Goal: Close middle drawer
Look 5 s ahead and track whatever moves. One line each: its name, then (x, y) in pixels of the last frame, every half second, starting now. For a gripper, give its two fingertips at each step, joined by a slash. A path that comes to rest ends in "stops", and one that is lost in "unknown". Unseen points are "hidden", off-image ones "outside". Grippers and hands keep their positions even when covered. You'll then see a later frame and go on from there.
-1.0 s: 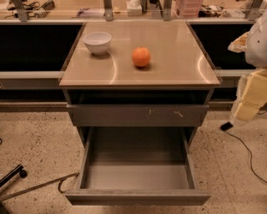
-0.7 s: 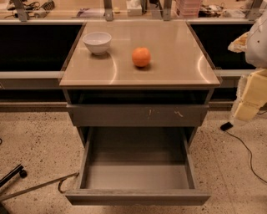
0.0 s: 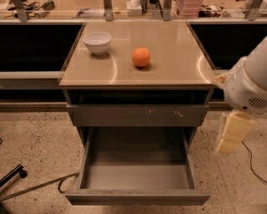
robot gripper: (212, 82)/(220, 155) (201, 121)/(211, 189) (196, 138)/(206, 203) (194, 148)/(204, 210) (186, 168)/(198, 212) (179, 183)/(193, 212) (178, 186)/(191, 212) (178, 189)/(190, 212) (177, 190)/(189, 212) (172, 192)/(186, 212) (171, 194)/(185, 212)

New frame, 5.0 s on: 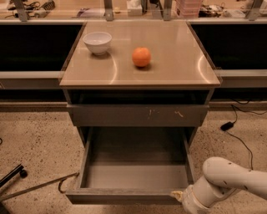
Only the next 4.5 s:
gray middle drawer: (137, 166) (137, 165) (138, 163) (138, 160) (137, 153) (137, 147) (137, 140) (137, 136) stops
robot gripper: (171, 194)/(185, 212) (167, 195)/(181, 212) (164, 196)/(176, 212) (160, 194)/(172, 212) (155, 185)/(167, 212) (151, 174)/(162, 210) (147, 161)/(156, 198) (145, 152)/(153, 189) (146, 153)/(154, 189) (150, 152)/(157, 184)

